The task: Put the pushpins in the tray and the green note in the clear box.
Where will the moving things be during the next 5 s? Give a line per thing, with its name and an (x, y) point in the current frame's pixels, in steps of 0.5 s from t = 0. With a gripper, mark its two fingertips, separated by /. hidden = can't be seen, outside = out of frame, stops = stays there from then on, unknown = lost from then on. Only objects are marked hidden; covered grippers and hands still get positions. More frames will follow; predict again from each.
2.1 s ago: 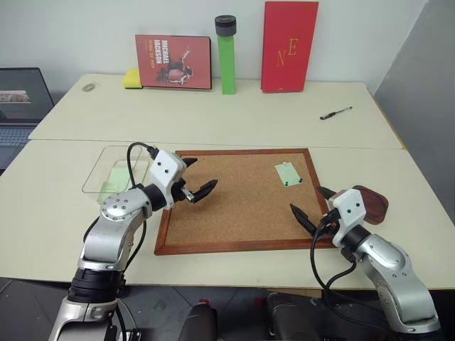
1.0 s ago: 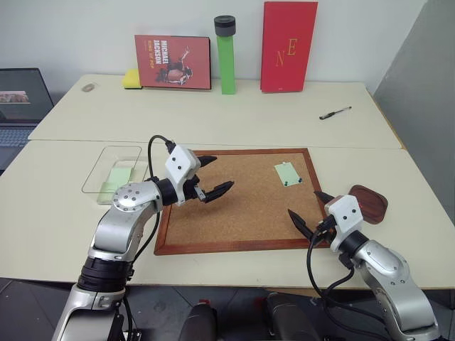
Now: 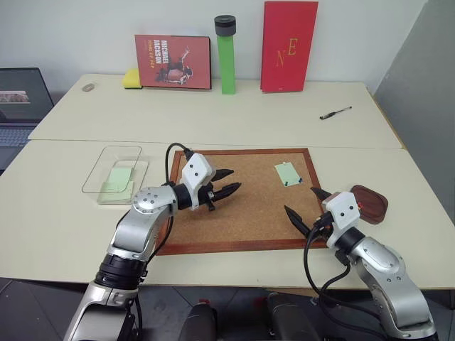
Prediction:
left gripper: (234, 171)/(242, 183) (248, 183)/(249, 185) (251, 190)/(251, 192) (252, 191)/(252, 193) (251, 193)/(251, 195) stops
right gripper: (284, 205)/(310, 188) (278, 189)/(303, 173) (276, 167)/(299, 156) (277, 164)/(293, 158) (281, 161)/(284, 160) (281, 160)/(284, 158) (305, 156)/(308, 155) (337, 156)/(340, 154) (347, 174)/(354, 171) (334, 177)/(347, 171) (318, 181)/(335, 173)

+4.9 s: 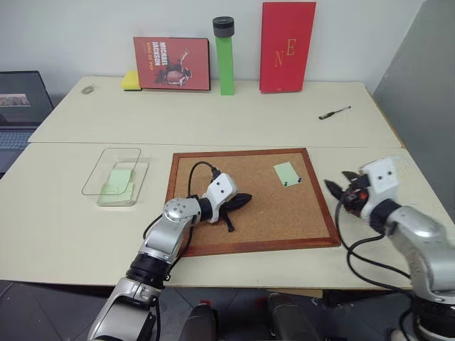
blue pushpin: (301, 180) (301, 180) (301, 180) hidden hidden hidden hidden hidden (353, 203) stops
right gripper: (324, 180)/(342, 171) (292, 185)/(308, 179) (293, 178)/(303, 175) (298, 178)/(301, 177) (294, 168)/(297, 167) (326, 167)/(329, 166) (358, 202)/(360, 199) (325, 195)/(338, 190) (292, 189)/(316, 180) (274, 187)/(299, 177) (280, 182)/(292, 177)

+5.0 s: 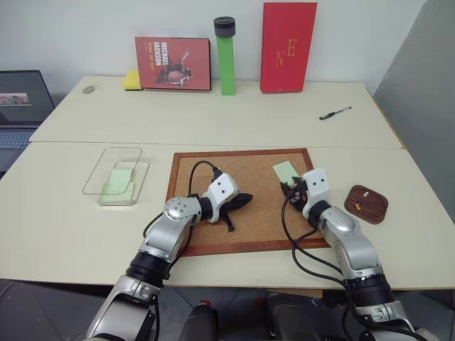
green paper note: (287, 173) (287, 173) (284, 162) (281, 159) (279, 157) (274, 158) (272, 158) (272, 158) (272, 158) (273, 169) (274, 172)
left gripper: (252, 195)/(252, 198) (252, 195)/(252, 198) (253, 194)/(253, 196) (257, 176)/(263, 187) (256, 155)/(270, 178) (258, 153)/(272, 172) (263, 156)/(273, 166) (270, 162)/(272, 163) (270, 163)/(272, 164) (270, 172)/(272, 173) (271, 175)/(272, 176)
right gripper: (280, 182)/(292, 177) (283, 181)/(286, 180) (277, 158)/(279, 157) (274, 151)/(276, 150) (271, 148)/(274, 147) (267, 149)/(269, 147) (265, 148)/(268, 146) (265, 148)/(267, 146) (277, 132)/(279, 131) (341, 181)/(344, 179) (361, 205)/(363, 203)

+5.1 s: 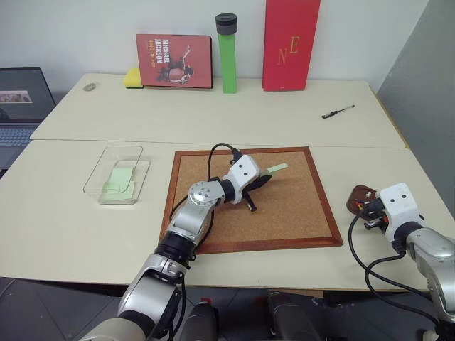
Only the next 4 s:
green paper note: (274, 172) (274, 171) (273, 170) (217, 157) (163, 149) (126, 152) (103, 155) (104, 161) (107, 169)
left gripper: (271, 175)/(272, 176) (271, 174)/(272, 175) (270, 173)/(272, 175) (214, 159)/(216, 161) (159, 152)/(161, 153) (120, 157)/(123, 158) (96, 161)/(98, 161) (87, 165)/(99, 168) (71, 164)/(109, 171)
right gripper: (362, 207)/(364, 205) (360, 210)/(365, 204) (367, 211)/(376, 199) (298, 190)/(316, 168) (240, 184)/(250, 157) (229, 187)/(238, 159) (220, 192)/(228, 163) stops

